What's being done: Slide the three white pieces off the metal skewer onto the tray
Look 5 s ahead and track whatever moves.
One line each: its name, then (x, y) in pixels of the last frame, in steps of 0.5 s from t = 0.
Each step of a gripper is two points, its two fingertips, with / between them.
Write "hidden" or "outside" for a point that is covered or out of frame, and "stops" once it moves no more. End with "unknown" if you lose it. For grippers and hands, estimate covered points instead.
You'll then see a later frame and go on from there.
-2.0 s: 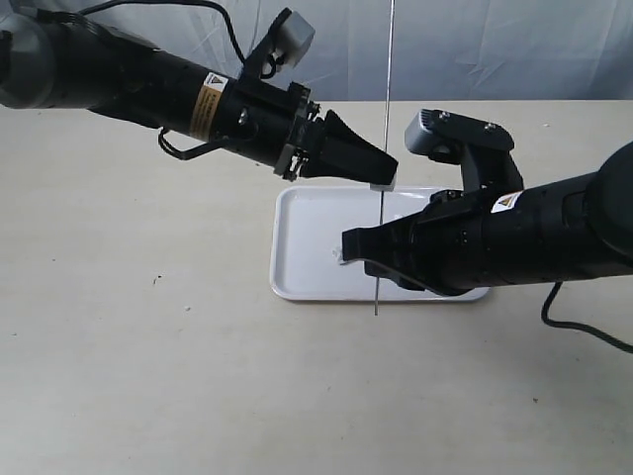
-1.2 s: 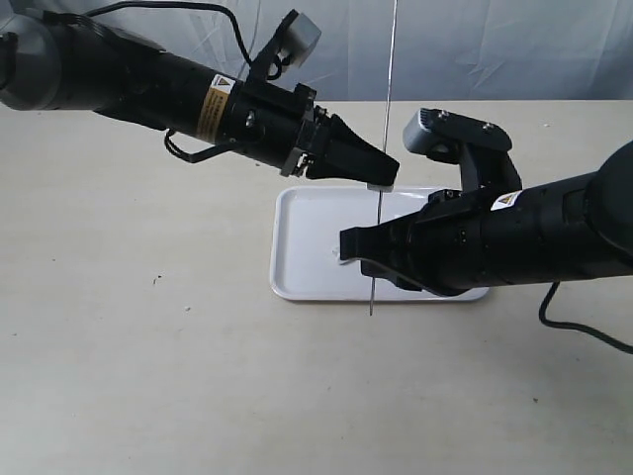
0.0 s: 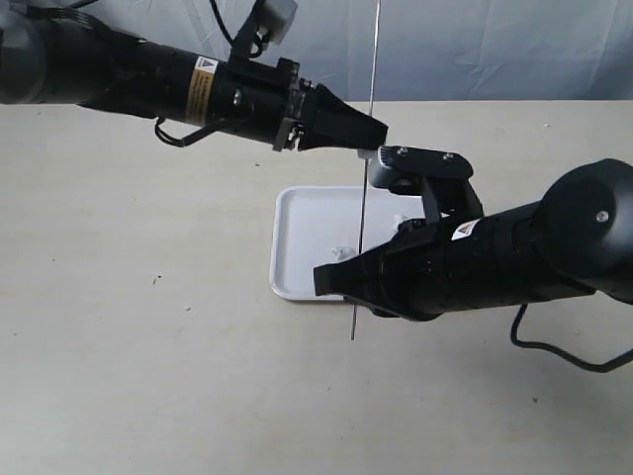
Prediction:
metal skewer: (367, 166) (367, 170) (388, 268) (386, 250) (375, 219) (369, 208) (361, 199) stops
soft white piece: (370, 144) (375, 96) (383, 157) (384, 142) (378, 113) (372, 102) (365, 93) (359, 96) stops
robot's left gripper: (386, 139)/(392, 138) (390, 86)/(396, 84) (392, 36)/(399, 32) (371, 82)/(382, 81) (358, 103)/(376, 96) (356, 102)/(373, 97) (355, 110)/(372, 104) (367, 109)/(379, 105) (370, 104)/(380, 99) (374, 99)/(377, 98) (372, 98)/(374, 97)
robot's right gripper: (340, 296)/(342, 296) (339, 303)/(341, 303) (372, 381)/(373, 381) (373, 369)/(375, 369) (354, 333)/(355, 333) (352, 339)/(354, 338) (339, 321)/(341, 321) (339, 324)/(340, 323) (339, 324)/(340, 323) (339, 322)/(341, 322) (339, 331)/(340, 331)

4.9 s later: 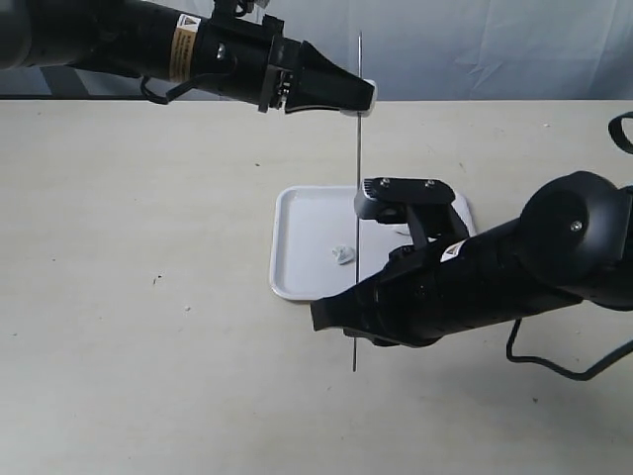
metal skewer: (358, 201) (348, 196) (349, 188) (349, 195) (354, 175) (360, 112) (307, 131) (291, 173) (326, 218) (369, 229) (404, 227)
soft white piece: (360, 99) (351, 88) (356, 74) (354, 67) (341, 39) hidden hidden (290, 29) (335, 61) (378, 62) (398, 56)
robot's left gripper: (375, 100)/(378, 99) (366, 85)/(368, 83) (370, 66)/(372, 65) (368, 59)/(370, 57) (355, 22)/(357, 20) outside outside (306, 30)/(308, 28) (342, 69)/(345, 67) (392, 65)/(394, 62) (412, 56)/(415, 53)
robot's right gripper: (339, 330)/(340, 330) (329, 328)/(330, 328) (326, 328)/(328, 328) (324, 338)/(325, 338) (340, 345)/(341, 344) (359, 434)/(359, 434) (360, 434)/(360, 434) (364, 354)/(364, 354) (341, 272)/(385, 270) (343, 250)/(387, 249) (364, 254)/(369, 254)

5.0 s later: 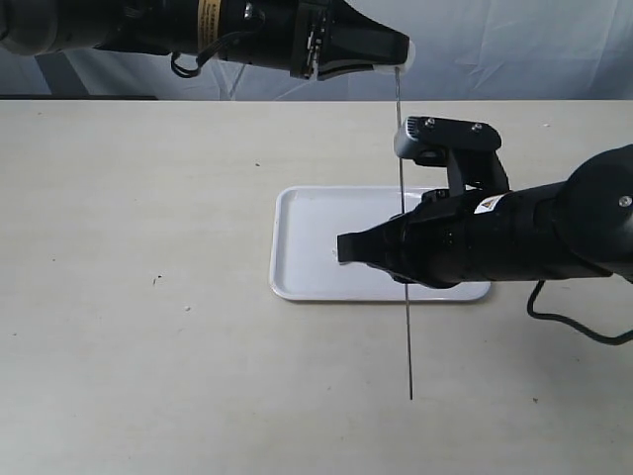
metal skewer: (404, 227) (395, 236) (389, 232) (384, 229) (382, 231) (381, 233) (380, 236) (379, 245) (379, 243) (379, 237) (379, 232)
soft white piece: (398, 56) (394, 68) (388, 66) (383, 68) (378, 71) (372, 74) (368, 76) (366, 84) (368, 83) (372, 77) (377, 71)
robot's left gripper: (412, 56)/(415, 53) (410, 62)/(413, 59) (402, 67)/(404, 64) (396, 69)/(399, 67) (388, 70)/(390, 69) (381, 74)/(384, 72) (379, 75)/(382, 74) (373, 73)/(388, 65) (359, 83)/(370, 75) (371, 86)/(383, 80) (377, 77)/(379, 76)
robot's right gripper: (364, 254)/(369, 254) (366, 257)/(367, 257) (354, 256)/(377, 256) (361, 261)/(367, 261) (362, 261)/(365, 261) (363, 259)/(364, 259) (362, 263)/(363, 263) (361, 270)/(362, 270) (361, 266)/(362, 266) stops

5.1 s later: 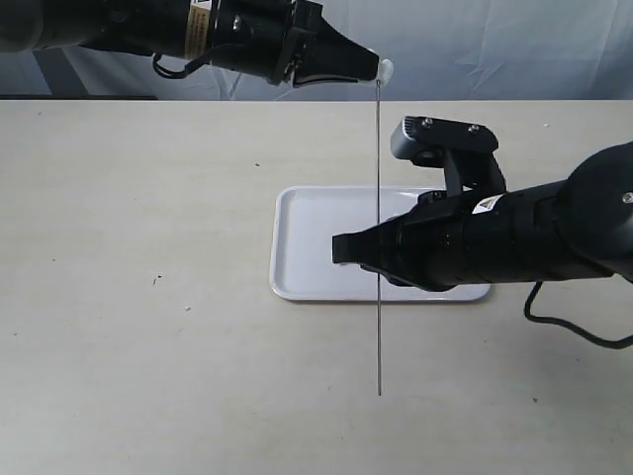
metal skewer: (379, 231) (376, 221) (368, 268) (383, 215) (390, 199) (397, 184) (398, 196) (395, 216) (392, 222) stops
soft white piece: (378, 69) (387, 64) hidden (331, 93) (325, 150) (319, 208) (320, 228) (325, 225) (327, 226) (331, 219) (337, 207)
robot's left gripper: (380, 70)/(382, 68) (389, 55)/(391, 54) outside (335, 93)/(336, 92) (319, 193)/(320, 194) (317, 234)/(319, 235) (310, 227)/(329, 234) (309, 220)/(336, 230) (308, 220)/(335, 230) (309, 220)/(336, 230) (309, 208)/(333, 207)
robot's right gripper: (357, 263)/(358, 263) (352, 274)/(353, 274) (348, 321)/(348, 321) (362, 276)/(363, 276) (398, 199)/(398, 199) (408, 203)/(409, 203) (396, 230)/(397, 230) (397, 250)/(398, 250) (393, 251)/(393, 251) (371, 252)/(402, 249) (391, 214)/(424, 208)

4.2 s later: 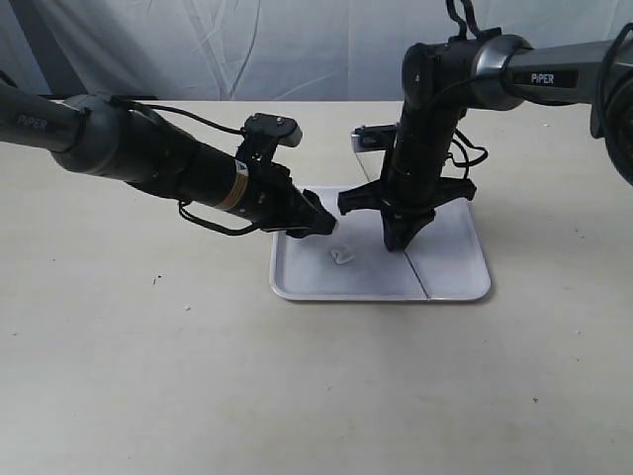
soft white piece: (327, 226) (333, 214) (339, 202) (339, 209) (335, 217) (326, 228) (319, 236) stops
robot's left gripper: (308, 220)/(335, 230) (308, 221)/(335, 229) (323, 208)/(345, 202) (326, 211)/(347, 203) (330, 216)/(350, 207) (337, 211)/(356, 201) (327, 228)/(348, 222) (304, 203)/(324, 198) (189, 82)/(189, 82) (15, 10)/(15, 10) (8, 196)/(9, 196)
robot's right gripper: (386, 251)/(396, 250) (392, 247)/(423, 240) (378, 211)/(411, 208) (361, 208)/(394, 208) (353, 198)/(387, 199) (348, 207)/(381, 209) (354, 217)/(387, 216) (374, 202)/(408, 198) (452, 105)/(452, 104) (607, 118)/(607, 118) outside

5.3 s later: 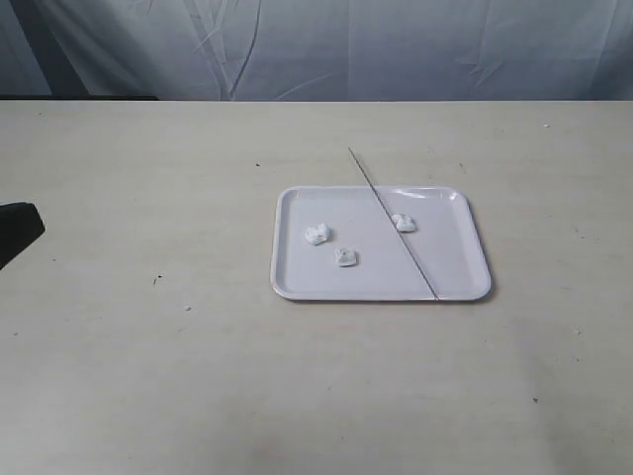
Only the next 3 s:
robot's left gripper: (42, 216)/(42, 216) outside outside outside outside outside outside

